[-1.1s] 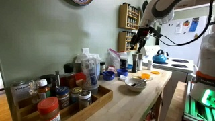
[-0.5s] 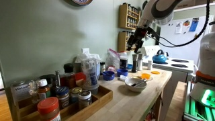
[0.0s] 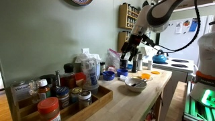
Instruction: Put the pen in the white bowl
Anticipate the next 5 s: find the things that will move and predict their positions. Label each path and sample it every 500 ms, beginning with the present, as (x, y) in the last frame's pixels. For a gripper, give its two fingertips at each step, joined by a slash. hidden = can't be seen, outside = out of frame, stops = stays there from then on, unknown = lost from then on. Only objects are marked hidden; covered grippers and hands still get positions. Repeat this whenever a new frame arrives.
black pen: (107, 74) (107, 74) (107, 74) (107, 74) (107, 74) (107, 74) (107, 74) (107, 74) (108, 74) (108, 73) (110, 68)
gripper: (129, 61)/(122, 59) (128, 61)/(121, 59) (119, 65)/(113, 65) (113, 66)/(106, 66) (112, 68)/(105, 69) (108, 72)/(102, 73) (106, 72)/(102, 73) (106, 73)/(102, 74) (106, 73)/(104, 73) (104, 73)/(103, 73) (103, 63)/(102, 63)

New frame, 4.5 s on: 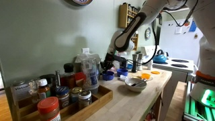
black pen: (107, 73) (110, 68) (113, 64) (118, 60) (129, 59) (132, 60) (142, 64) (144, 65) (148, 68) (144, 72) (141, 76)
gripper: (105, 73)/(103, 74) (102, 64)/(101, 63) (103, 60)/(102, 60) (114, 60)/(113, 60) (123, 60)/(122, 60) (124, 61)/(124, 61) (135, 66)/(135, 66) (136, 67)/(136, 67) (142, 72)/(143, 72) (136, 75)/(137, 76) (134, 81)/(135, 81)

